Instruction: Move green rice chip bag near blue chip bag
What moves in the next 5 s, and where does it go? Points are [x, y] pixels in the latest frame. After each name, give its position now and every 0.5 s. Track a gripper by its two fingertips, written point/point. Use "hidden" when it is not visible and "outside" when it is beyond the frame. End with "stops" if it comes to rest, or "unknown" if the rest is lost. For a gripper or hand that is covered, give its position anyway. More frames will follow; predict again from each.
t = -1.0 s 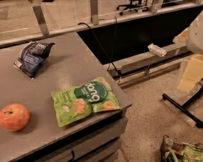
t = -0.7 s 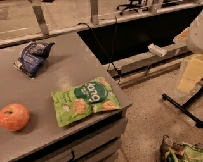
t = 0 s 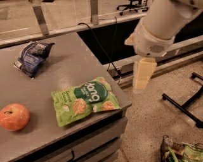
green rice chip bag: [85, 101] [85, 101] [85, 101] [85, 101] [85, 101] [85, 100] [85, 99] [87, 84] [85, 67] [77, 63] [72, 63]
robot gripper: [137, 92]/[125, 43] [117, 100]/[102, 54] [105, 105]/[91, 64] [98, 109]/[86, 74] [92, 113]/[81, 84] [91, 111]/[82, 85] [90, 108]/[83, 87] [92, 92]/[86, 72] [89, 75]/[85, 58] [81, 71]/[77, 55] [75, 70]/[73, 55]

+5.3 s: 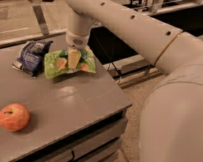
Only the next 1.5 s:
green rice chip bag: [69, 62] [69, 64] [71, 69] [71, 69]
robot gripper: [72, 70]/[69, 55] [71, 72]/[69, 56] [72, 75]/[68, 50] [72, 75]/[67, 45]

